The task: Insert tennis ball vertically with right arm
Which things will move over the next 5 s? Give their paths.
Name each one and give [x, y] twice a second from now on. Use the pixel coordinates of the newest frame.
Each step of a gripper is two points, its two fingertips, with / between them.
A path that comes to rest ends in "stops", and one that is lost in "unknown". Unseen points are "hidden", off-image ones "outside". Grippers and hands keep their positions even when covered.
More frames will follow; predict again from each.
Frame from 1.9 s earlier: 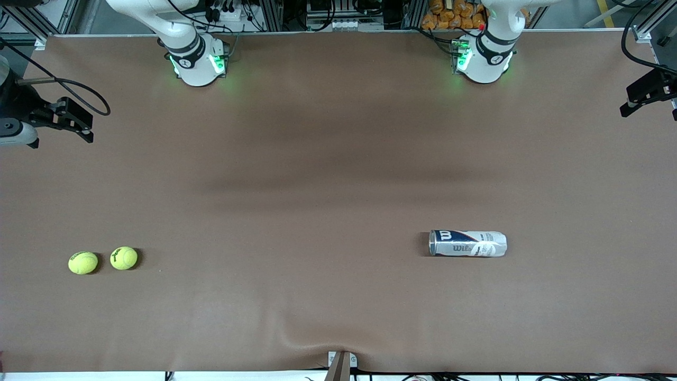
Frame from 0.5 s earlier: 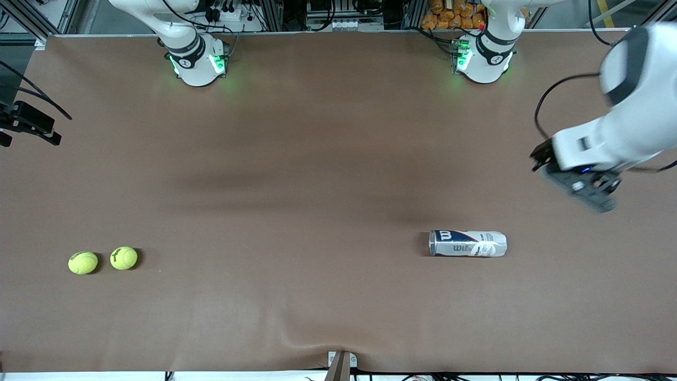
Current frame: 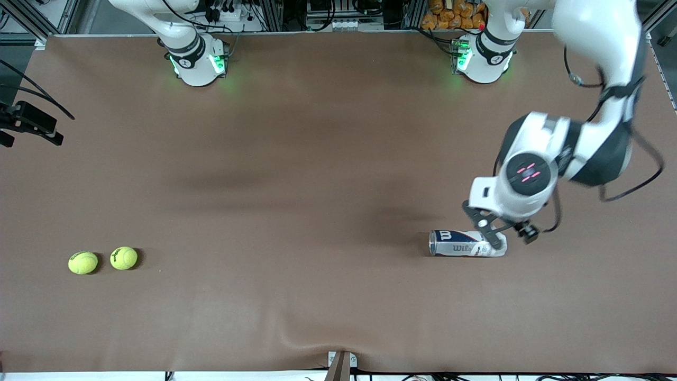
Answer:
yellow tennis ball: [124, 258] [124, 258] [124, 258] [124, 258] [124, 258] [124, 258] [124, 258] [124, 258] [120, 257] [98, 237] [64, 191]
white and blue tennis ball can: [468, 243] [468, 243] [468, 243] [468, 244] [468, 245] [468, 246] [469, 248] [465, 252] [447, 250] [404, 242] [356, 240]
robot's left gripper: [498, 205]/[521, 233] [483, 225]/[496, 254] [472, 226]/[481, 254] [472, 229]/[478, 257] [468, 231]/[474, 259] [466, 234]/[471, 261] [467, 237]/[472, 260] [467, 243]/[470, 262] [446, 241]/[449, 260] [404, 230]/[411, 248] [361, 232]/[370, 250]
robot's right gripper: [15, 143]/[61, 141] [15, 143]/[61, 141] [12, 145]/[58, 143] [11, 168]/[56, 167] [28, 198]/[70, 198] [73, 236]/[108, 236] [96, 254]/[125, 254] [102, 260]/[132, 259] [120, 259]/[140, 259] [93, 240]/[113, 239] [66, 185]/[89, 184]

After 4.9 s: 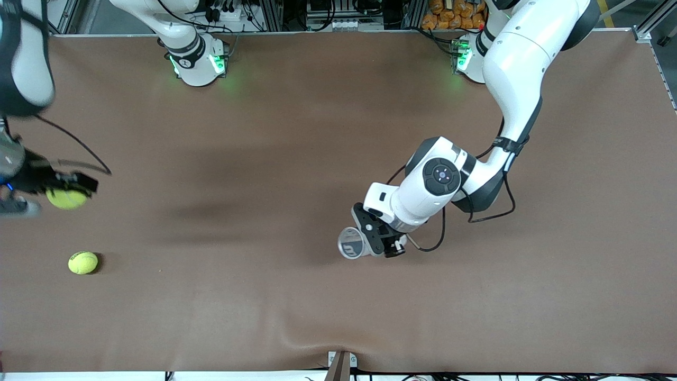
yellow tennis ball: [67, 196] [55, 167] [77, 175] [146, 189] [198, 201] [240, 217] [270, 209] [276, 206] [281, 207] [285, 211] [288, 214]
white and blue tennis ball can: [363, 241] [314, 231] [287, 220] [287, 216] stops
robot's left gripper: [367, 232]/[376, 250] [313, 223]/[323, 240] [281, 217]/[293, 232] [275, 214]/[287, 227] [278, 211]/[289, 224] stops
robot's right gripper: [70, 193]/[93, 193] [62, 170]/[86, 169] [78, 175]/[102, 175] [153, 187]/[174, 191] [201, 199]/[219, 206] [240, 214]/[257, 223] [268, 205]/[285, 213] [273, 199]/[290, 207] [272, 198]/[293, 207] [266, 195]/[294, 208] [222, 193]/[254, 205]

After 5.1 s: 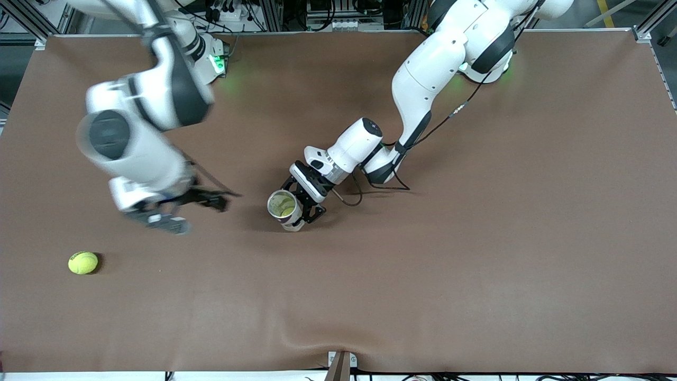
yellow tennis ball: [84, 262] [84, 262] [84, 262] [84, 262] [84, 262] [83, 264] [102, 250] [132, 228] [235, 197] [267, 194] [276, 203]
robot's right gripper: [187, 198]/[221, 208] [78, 222]/[113, 224] [51, 247]/[84, 243] [59, 260]/[91, 255] [66, 264]/[98, 260] [70, 265]/[92, 261] [67, 257]/[90, 252] [113, 225]/[137, 226] [229, 190]/[251, 198] [263, 180]/[285, 190] [268, 194]/[288, 204]

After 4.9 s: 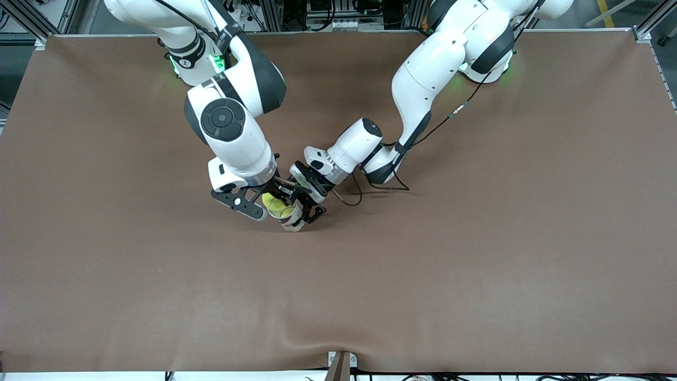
yellow tennis ball: [275, 201] [279, 207] [282, 208] stops
robot's left gripper: [278, 208]/[293, 225] [278, 208]/[293, 225] [278, 208]/[293, 226] [279, 205]/[297, 227] [279, 207]/[298, 228] [278, 207]/[298, 229] [276, 204]/[295, 226] [278, 203]/[297, 225] [282, 204]/[301, 225] [288, 198]/[307, 218] [302, 183]/[322, 203]
robot's right gripper: [266, 192]/[287, 201] [265, 195]/[290, 207] [262, 195]/[291, 209] [209, 185]/[243, 197] [84, 170]/[125, 174] [76, 171]/[117, 174] [57, 137]/[102, 139] [61, 136]/[105, 137] [68, 134]/[111, 135] [65, 144]/[108, 146] [66, 148]/[109, 150]

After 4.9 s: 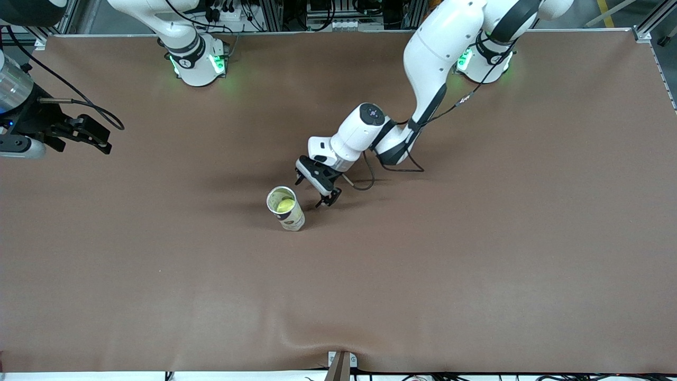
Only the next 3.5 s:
robot's left gripper: [298, 185]/[317, 205] [355, 199]/[378, 216] [443, 238]/[474, 250] [507, 234]/[543, 242] [536, 200]/[575, 203] [568, 159]/[612, 161] [597, 136]/[641, 137] [591, 134]/[635, 130]
robot's right gripper: [66, 148]/[108, 150] [64, 148]/[107, 149] [55, 145]/[99, 147] [45, 142]/[91, 144] stops

